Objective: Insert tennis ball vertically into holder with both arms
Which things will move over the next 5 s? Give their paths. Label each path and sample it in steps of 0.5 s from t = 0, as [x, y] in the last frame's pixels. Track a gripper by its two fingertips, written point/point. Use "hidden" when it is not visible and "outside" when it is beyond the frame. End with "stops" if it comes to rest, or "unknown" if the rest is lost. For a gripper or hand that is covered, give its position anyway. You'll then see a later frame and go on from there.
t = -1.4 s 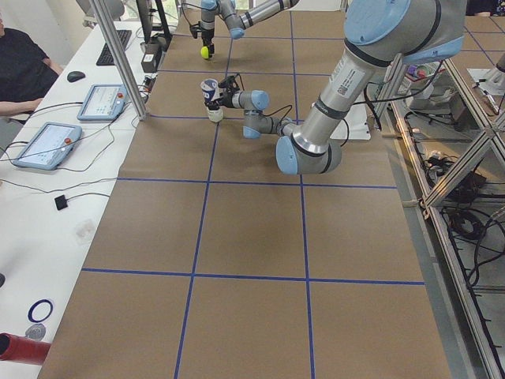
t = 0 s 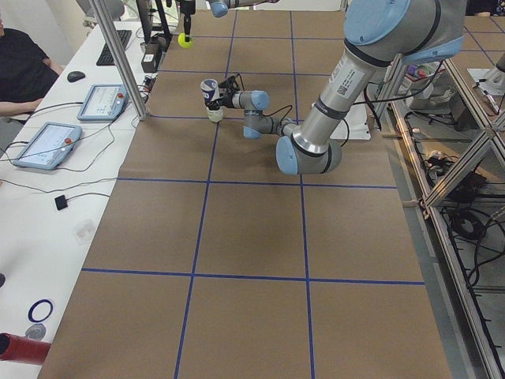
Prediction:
yellow tennis ball: [185, 40] [190, 52] [196, 63] [202, 74] [207, 81] [210, 85] hidden hidden hidden hidden hidden
robot's left gripper: [206, 104]/[217, 96] [206, 104]/[217, 96] [206, 103]/[217, 96] [206, 103]/[217, 95] [206, 103]/[217, 95] [206, 103]/[217, 95] [206, 103]/[217, 95] [206, 104]/[218, 95] [209, 103]/[221, 94] [214, 110]/[226, 101] [224, 125]/[237, 116]
robot's right gripper: [188, 43]/[188, 40] [187, 54]/[189, 51] [196, 68]/[198, 65] [204, 77]/[206, 73] [207, 77]/[208, 74] [212, 80]/[214, 73] [213, 79]/[215, 73] [214, 79]/[216, 72] [214, 78]/[216, 72] [213, 62]/[215, 57] [206, 26]/[210, 25]

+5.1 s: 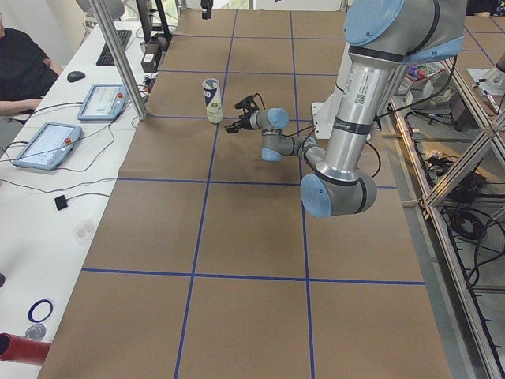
robot's left gripper: [225, 127]/[238, 118] [212, 132]/[226, 122] [191, 147]/[205, 135] [191, 157]/[202, 141] [188, 154]/[199, 138] [187, 191]/[192, 169] [191, 230]/[195, 205] [200, 267]/[207, 239] [203, 273]/[210, 245] stops
robot's right gripper: [205, 23]/[209, 22] [208, 13]/[208, 10] [219, 16]/[218, 10] [227, 19]/[226, 13] [229, 20]/[229, 14] [235, 21]/[235, 15] [241, 22]/[241, 16] [245, 16]/[245, 9] [246, 10]/[247, 5] stops

